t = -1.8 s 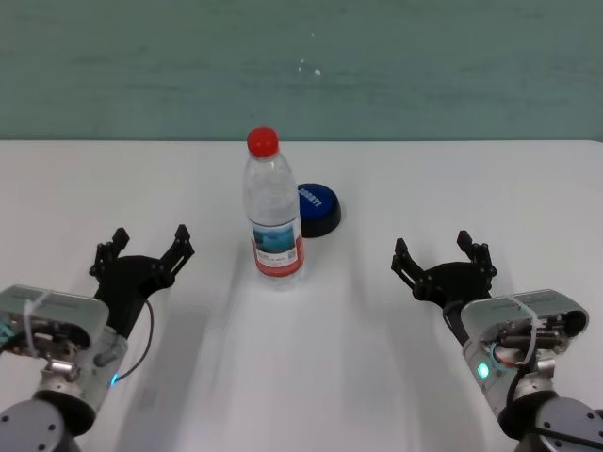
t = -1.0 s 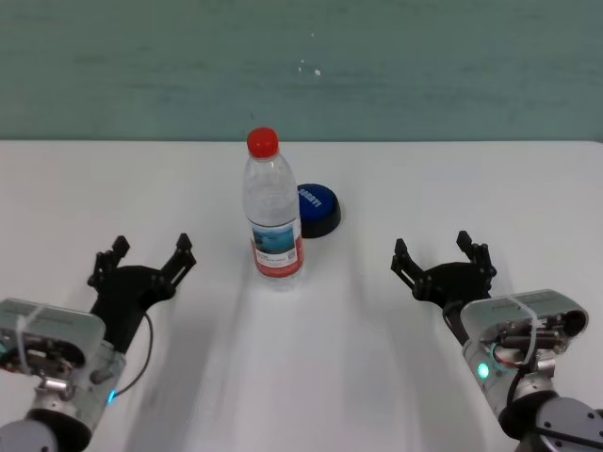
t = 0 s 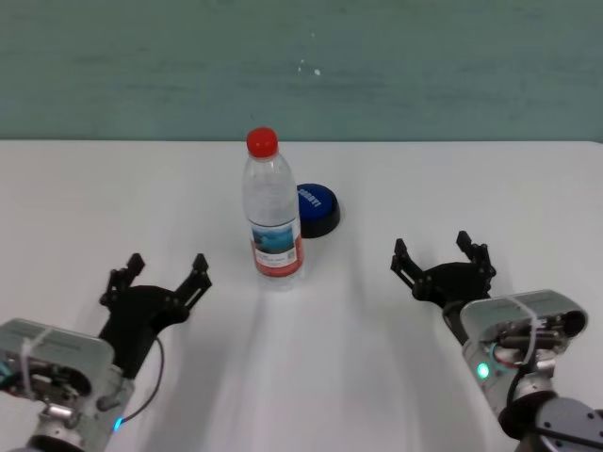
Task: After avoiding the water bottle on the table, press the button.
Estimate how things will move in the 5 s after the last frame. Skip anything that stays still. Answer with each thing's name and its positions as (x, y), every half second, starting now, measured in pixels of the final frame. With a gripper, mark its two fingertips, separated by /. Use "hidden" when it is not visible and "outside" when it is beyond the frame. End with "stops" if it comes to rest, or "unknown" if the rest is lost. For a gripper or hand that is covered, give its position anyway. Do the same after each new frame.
robot's left gripper: (125, 244)/(189, 255) (140, 250)/(203, 263) (150, 251)/(211, 265) (156, 248)/(216, 264) (162, 243)/(221, 261) (169, 242)/(227, 261) (174, 242)/(231, 261) (178, 239)/(234, 258) stops

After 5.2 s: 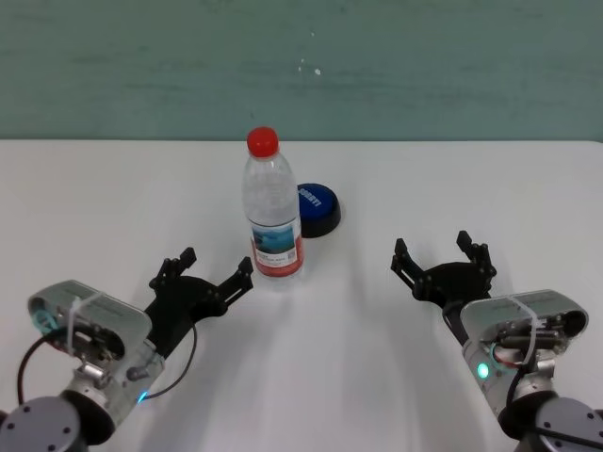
robot's left gripper: (179, 238)/(235, 257) (173, 239)/(230, 258) (164, 242)/(222, 261) (149, 247)/(209, 265) (129, 249)/(190, 266) (110, 245)/(172, 261) (96, 237)/(158, 252) (86, 228)/(148, 243) (86, 211)/(147, 226) (98, 192)/(156, 210) (108, 179)/(165, 198)

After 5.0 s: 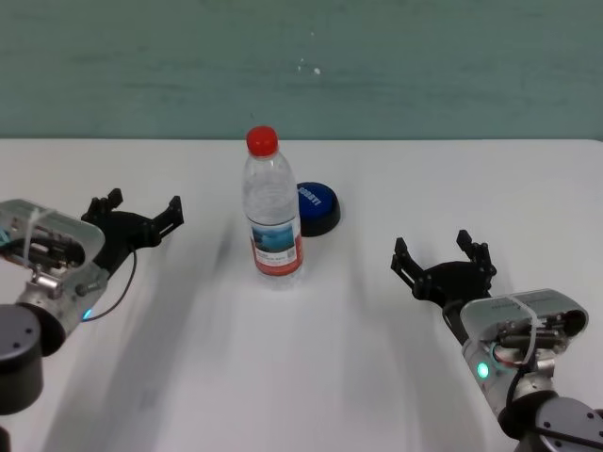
robot's left gripper: (108, 179)/(165, 198) (126, 167)/(180, 190) (146, 162)/(198, 186) (160, 157)/(210, 183) (171, 153)/(221, 180) (179, 150)/(228, 178) (184, 150)/(233, 178) (189, 150)/(237, 178) (185, 150)/(234, 179) (178, 152)/(228, 180) (178, 152)/(227, 180)

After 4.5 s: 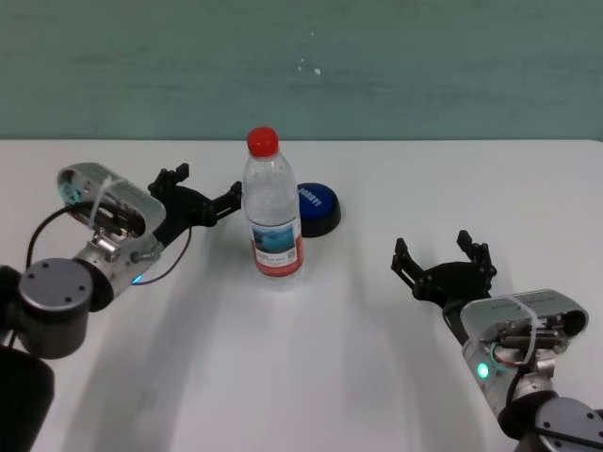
robot's left gripper: (178, 152)/(228, 180) (178, 152)/(227, 180) (170, 153)/(220, 179) (151, 159)/(205, 185) (132, 169)/(188, 193) (120, 179)/(179, 203) (122, 192)/(182, 214) (126, 205)/(186, 227) (132, 219)/(192, 240) (135, 223)/(194, 244) (135, 223)/(194, 244)

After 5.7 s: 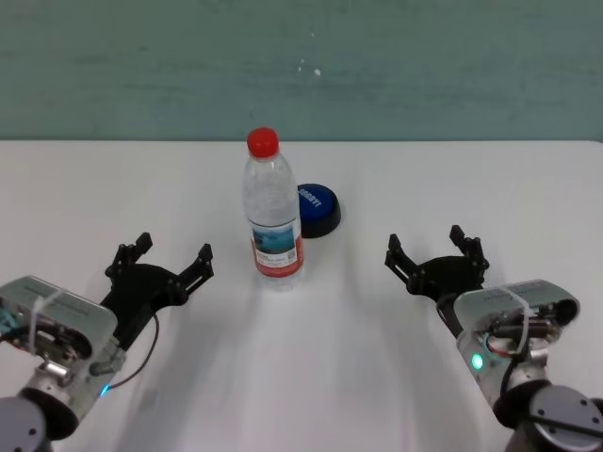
robot's right gripper: (386, 230)/(444, 222) (363, 213)/(420, 203) (351, 194)/(407, 183) (351, 187)/(407, 175) (343, 182)/(398, 169) (332, 179)/(386, 165) (323, 177)/(376, 162) (307, 178)/(358, 160) (291, 177)/(342, 157) (285, 175)/(334, 153) (288, 175)/(337, 153)

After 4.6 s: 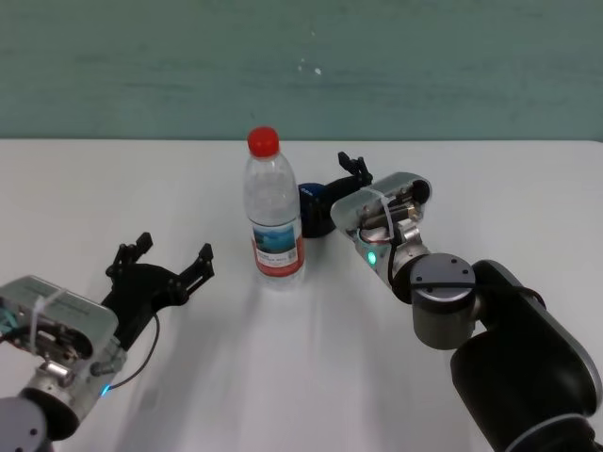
robot's right gripper: (285, 174)/(334, 153) (289, 175)/(338, 153) (293, 179)/(341, 156) (294, 182)/(342, 160) (294, 185)/(341, 162) (294, 187)/(341, 163) (298, 189)/(344, 165) (299, 186)/(346, 163) (309, 174)/(357, 154) (330, 167)/(381, 150) (353, 167)/(405, 151)

